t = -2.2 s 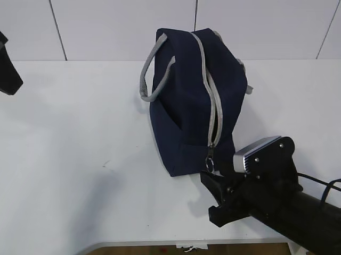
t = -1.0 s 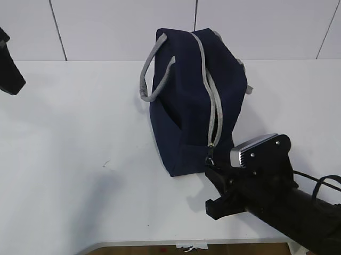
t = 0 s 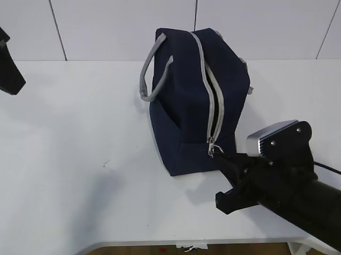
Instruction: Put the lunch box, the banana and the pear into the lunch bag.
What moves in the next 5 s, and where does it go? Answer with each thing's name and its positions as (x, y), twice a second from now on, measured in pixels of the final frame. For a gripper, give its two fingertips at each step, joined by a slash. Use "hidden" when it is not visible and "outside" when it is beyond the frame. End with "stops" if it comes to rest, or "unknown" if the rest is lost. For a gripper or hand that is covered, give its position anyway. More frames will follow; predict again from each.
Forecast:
navy and white lunch bag: (196, 100) (195, 97) (188, 93) (179, 90) (173, 87) (172, 87) (172, 87) (169, 91) (162, 104) (152, 111) (146, 116)
robot's left gripper: (0, 85)/(18, 88) (0, 85)/(18, 88) (0, 85)/(18, 88) (4, 87)/(21, 90) (67, 85)/(81, 88) (118, 74)/(132, 74) (123, 59)/(137, 60) (142, 76)/(143, 76) (120, 108)/(120, 109) (102, 105)/(102, 105) (87, 109)/(87, 109)
robot's right gripper: (215, 161)/(215, 161) (220, 136)/(220, 136) (196, 78)/(196, 78) (168, 32)/(168, 32) (164, 20)/(164, 20) (164, 22)/(164, 22) (164, 22)/(164, 22) (164, 25)/(164, 25) (183, 12)/(183, 12) (211, 16)/(211, 16) (209, 29)/(209, 29)

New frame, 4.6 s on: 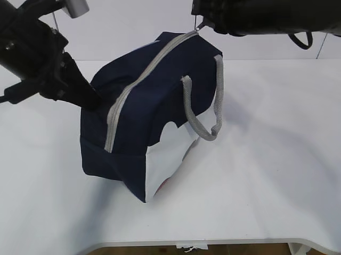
navy and white lunch bag: (150, 112) (145, 117) (143, 124) (142, 125) (141, 126) (140, 126) (139, 127) (139, 128) (137, 117) (138, 104) (142, 101)
robot's left gripper: (96, 106)/(96, 106) (87, 109)/(88, 110) (101, 39)/(114, 46) (146, 69)/(159, 72) (155, 66)/(161, 67) (149, 64)/(173, 61) (155, 74)/(181, 75) (161, 77)/(162, 77) (148, 71)/(149, 71) (146, 38)/(146, 38) (148, 40)/(149, 40)
robot's right gripper: (211, 19)/(211, 19) (207, 27)/(207, 27) (202, 27)/(202, 27) (196, 28)/(196, 28) (195, 28)/(195, 28) (195, 28)/(195, 28) (195, 28)/(195, 28) (195, 27)/(195, 27) (202, 36)/(202, 36) (213, 64)/(213, 64) (211, 65)/(211, 65)

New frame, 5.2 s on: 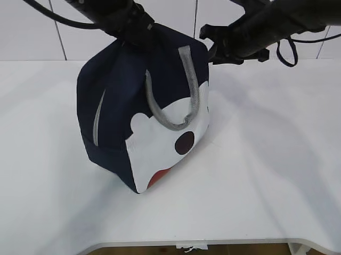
navy and white lunch bag: (143, 103) (146, 111) stops
robot's left gripper: (150, 39)/(150, 39) (159, 50)/(165, 52) (143, 41)/(162, 45) (108, 13)/(132, 15) (7, 34)/(32, 45) outside stops
robot's right gripper: (210, 59)/(214, 60) (204, 51)/(224, 51) (223, 43)/(244, 39) (240, 13)/(263, 9) (311, 1)/outside outside outside stops

